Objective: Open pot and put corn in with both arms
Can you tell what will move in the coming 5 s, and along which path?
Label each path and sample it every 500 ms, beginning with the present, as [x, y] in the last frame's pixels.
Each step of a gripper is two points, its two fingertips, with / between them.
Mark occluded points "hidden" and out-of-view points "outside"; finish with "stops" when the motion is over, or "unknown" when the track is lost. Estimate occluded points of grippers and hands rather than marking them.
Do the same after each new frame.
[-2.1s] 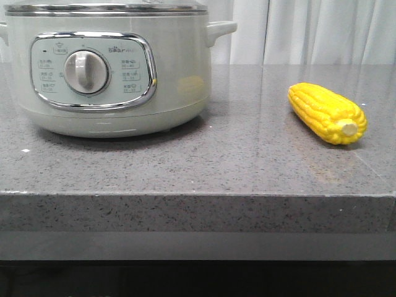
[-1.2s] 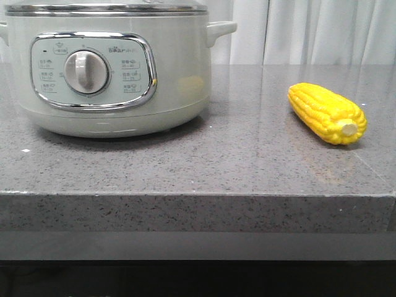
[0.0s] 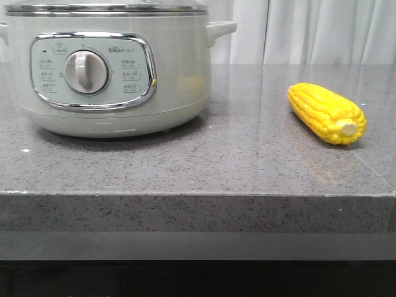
glass pot lid with metal rim: [106, 5] [106, 5] [106, 5] [106, 5] [106, 5] [106, 5] [106, 5] [106, 5] [86, 2] [48, 1] hidden

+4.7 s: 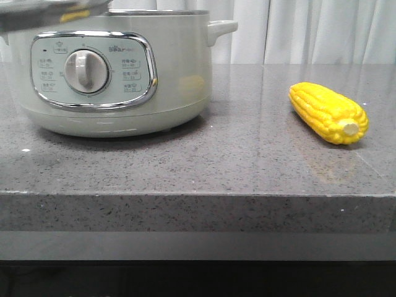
yellow corn cob: [327, 113] [329, 113] [329, 113] [322, 68] hidden hidden hidden hidden hidden hidden hidden
robot's right gripper: outside [394, 46]/outside [305, 96]/[347, 104] [309, 74]/[335, 80] outside [136, 4]/[170, 15] outside outside outside outside outside

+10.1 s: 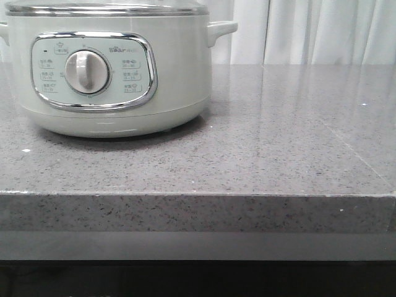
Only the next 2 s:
glass pot lid with metal rim: [106, 6] [109, 6] [98, 6] [102, 6] [102, 6]

